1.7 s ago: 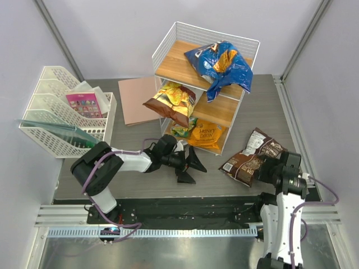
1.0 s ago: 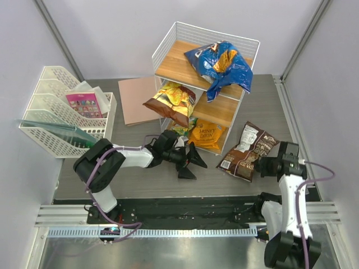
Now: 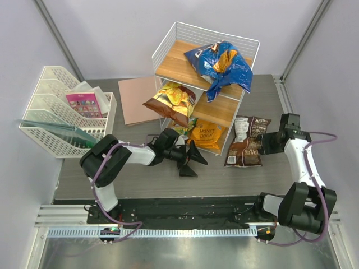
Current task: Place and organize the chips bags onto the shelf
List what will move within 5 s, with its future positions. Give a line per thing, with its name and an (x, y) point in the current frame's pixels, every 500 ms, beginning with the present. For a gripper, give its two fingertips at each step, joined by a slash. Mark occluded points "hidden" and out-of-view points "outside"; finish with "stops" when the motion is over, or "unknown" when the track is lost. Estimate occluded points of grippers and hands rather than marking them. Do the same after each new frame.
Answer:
dark brown chips bag: (247, 141) (246, 153) (246, 157) (243, 164) (241, 170) (240, 172) (240, 171) (240, 171) (238, 174) (237, 174) (234, 177)
robot's left gripper: (198, 175)/(207, 164) (198, 174)/(208, 163) (198, 175)/(208, 164) (203, 174)/(213, 165) (207, 175)/(217, 168) (212, 178)/(223, 173) (213, 175)/(222, 170) (211, 174)/(221, 168) (213, 172)/(223, 166) (219, 174)/(225, 171) (218, 177)/(220, 176)
robot's right gripper: (255, 142)/(256, 149) (245, 154)/(249, 166) (247, 151)/(255, 164) (242, 169)/(249, 177) (229, 176)/(235, 184) (224, 177)/(229, 185) (226, 174)/(232, 181) (243, 167)/(246, 169) (239, 180)/(239, 180) (237, 180)/(237, 180) (232, 176)/(239, 180)

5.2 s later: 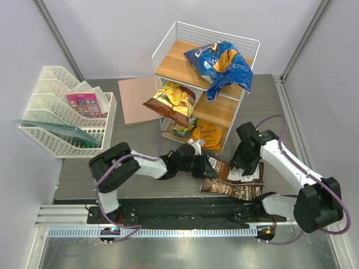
dark brown chips bag: (232, 179) (211, 176) (190, 156) (188, 141) (184, 125) (192, 104) (202, 103) (207, 104) (215, 108) stops
robot's left gripper: (215, 177)/(218, 177) (193, 172)/(196, 172) (172, 156)/(175, 155) (170, 141)/(173, 140) (164, 127)/(167, 125) (176, 106)/(179, 103) (193, 100)/(196, 97) (205, 98)/(209, 95) (208, 106)/(223, 98) (189, 108)/(205, 100) (174, 121)/(190, 113)
robot's right gripper: (233, 169)/(243, 175) (245, 154)/(256, 161) (257, 132)/(265, 140) (254, 124)/(262, 131) (249, 120)/(256, 128) (246, 113)/(252, 121) (245, 100)/(252, 108) (241, 106)/(247, 114) (239, 108)/(245, 117) stops

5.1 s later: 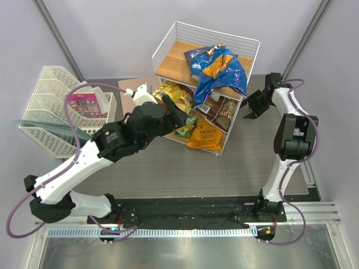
dark brown chips bag: (217, 109) (217, 109) (217, 109) (217, 109) (217, 107) (222, 101) (225, 100) (226, 100) (229, 100) (229, 97) (227, 95)
white wire shelf with wooden boards: (204, 87) (204, 87) (204, 87) (204, 86) (203, 85) (207, 83) (210, 82) (213, 81) (218, 80) (218, 78) (214, 77)
blue Doritos bag: (216, 71) (216, 71) (216, 71) (216, 70) (218, 68) (226, 64) (229, 62) (230, 62) (233, 61) (235, 59) (232, 57)
yellow and brown chips bag: (171, 101) (171, 101) (171, 101) (171, 101) (171, 100) (178, 101) (182, 101) (183, 99) (185, 94) stops
orange Honey Dijon chips bag: (206, 134) (206, 134) (206, 134) (206, 134) (207, 132) (212, 128) (215, 127) (215, 127) (217, 126) (219, 123) (217, 122)
small green chips bag: (183, 127) (183, 127) (183, 127) (183, 127) (183, 126) (185, 126) (186, 125) (189, 124) (193, 120) (193, 120) (190, 119)
robot's left gripper: (170, 121)/(186, 113) (143, 85)/(160, 74) (119, 117)/(133, 103) (140, 113)/(151, 101) (151, 111)/(160, 101) (158, 119)/(168, 109) (162, 123)/(171, 114) (147, 129)/(158, 117) (144, 130)/(155, 118) (146, 130)/(157, 119) (146, 133)/(157, 122)
robot's right gripper: (238, 109)/(244, 118) (240, 107)/(245, 115) (239, 123)/(244, 132) (230, 117)/(235, 126) (224, 117)/(229, 126) (224, 110)/(229, 118) (224, 107)/(229, 116) (231, 108)/(235, 117) (240, 112)/(246, 121) (233, 105)/(239, 113) (227, 105)/(234, 113)

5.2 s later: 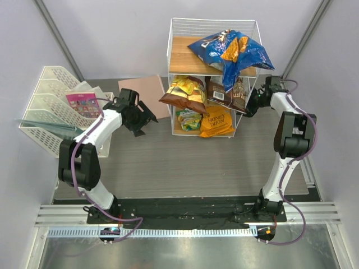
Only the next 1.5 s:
robot's right gripper: (232, 104)/(237, 113) (245, 108)/(248, 118) (249, 115)/(254, 125) (249, 118)/(253, 129)

